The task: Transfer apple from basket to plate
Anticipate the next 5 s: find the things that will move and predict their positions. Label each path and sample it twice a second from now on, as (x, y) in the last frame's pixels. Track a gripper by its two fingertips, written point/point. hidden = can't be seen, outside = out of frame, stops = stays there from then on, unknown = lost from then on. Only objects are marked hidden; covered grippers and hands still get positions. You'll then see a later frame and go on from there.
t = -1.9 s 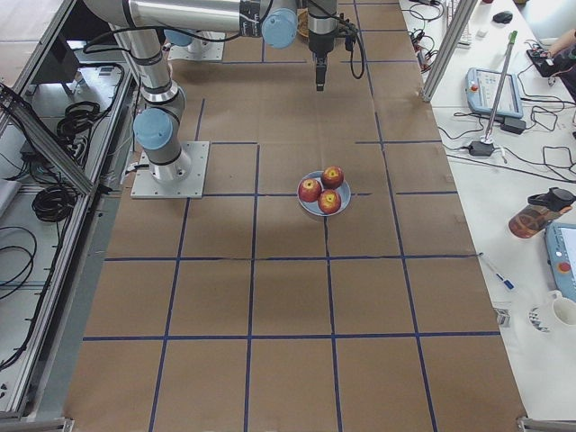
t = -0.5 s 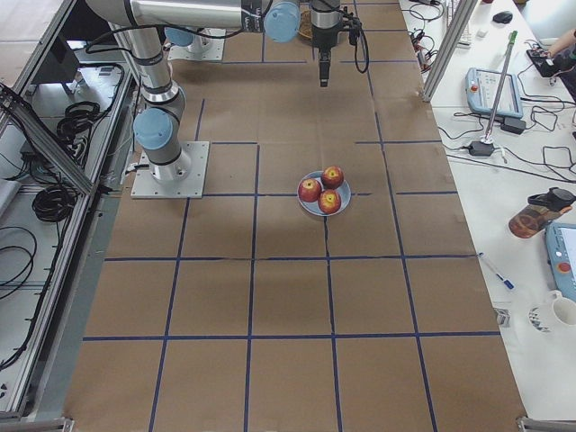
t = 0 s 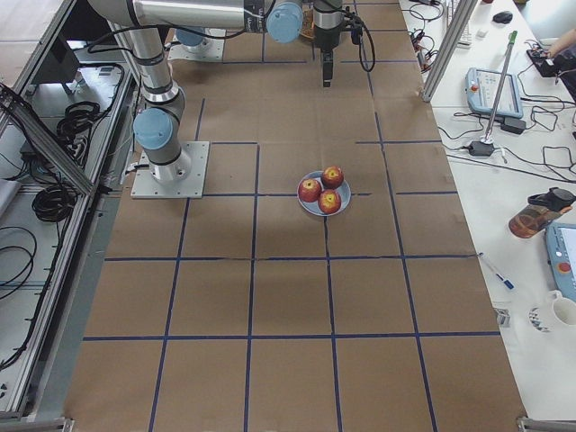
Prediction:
right gripper: (327, 87)/(327, 81) (328, 87)/(328, 81) (329, 86)/(329, 80) (327, 87)/(327, 81) (325, 87)/(325, 81) (321, 87)/(321, 81) (319, 87)/(319, 81) (319, 86)/(319, 80) (318, 85)/(318, 79) (317, 83)/(317, 77) (315, 82)/(315, 76)
left gripper: outside outside outside outside outside outside outside outside (316, 84)/(316, 76) (314, 93)/(314, 85) (313, 97)/(313, 86)

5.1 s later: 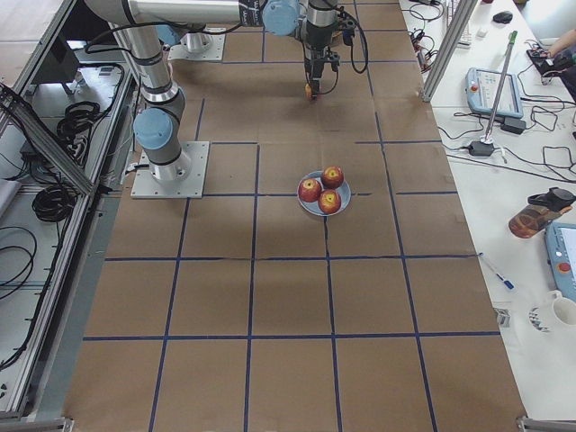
red-yellow apple: (314, 91) (314, 91) (314, 91) (314, 91) (314, 91) (314, 91) (314, 91) (314, 91) (314, 91) (317, 93) (327, 101)
right gripper: (315, 82)/(315, 76) (315, 83)/(315, 77) (315, 84)/(315, 78) (315, 85)/(315, 79) (318, 86)/(318, 80) (321, 87)/(320, 80) (323, 88)/(322, 81) (321, 92)/(320, 84) (320, 96)/(319, 88) (321, 101)/(320, 92) (331, 109)/(330, 99)
left gripper: (313, 97)/(313, 86) (314, 87)/(314, 77) (315, 77)/(315, 68) (316, 67)/(316, 59) outside outside outside outside outside outside outside

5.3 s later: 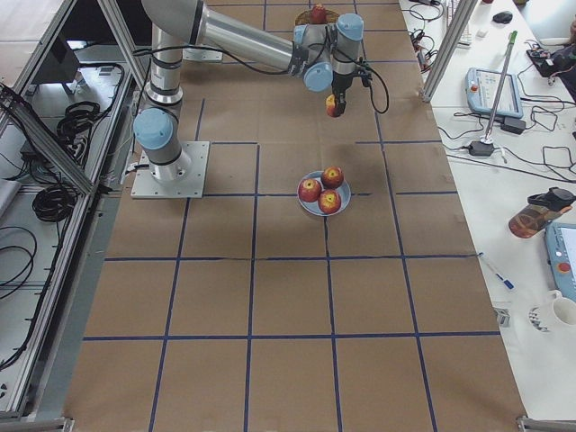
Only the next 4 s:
red-yellow apple: (334, 106) (330, 150) (329, 168) (328, 177) stops
right gripper: (338, 114)/(337, 104) (337, 159)/(334, 147) (336, 177)/(333, 165) (336, 188)/(332, 174) (338, 186)/(331, 171) (340, 175)/(334, 161) (339, 160)/(334, 146) (331, 129)/(327, 117) (323, 98)/(320, 89)

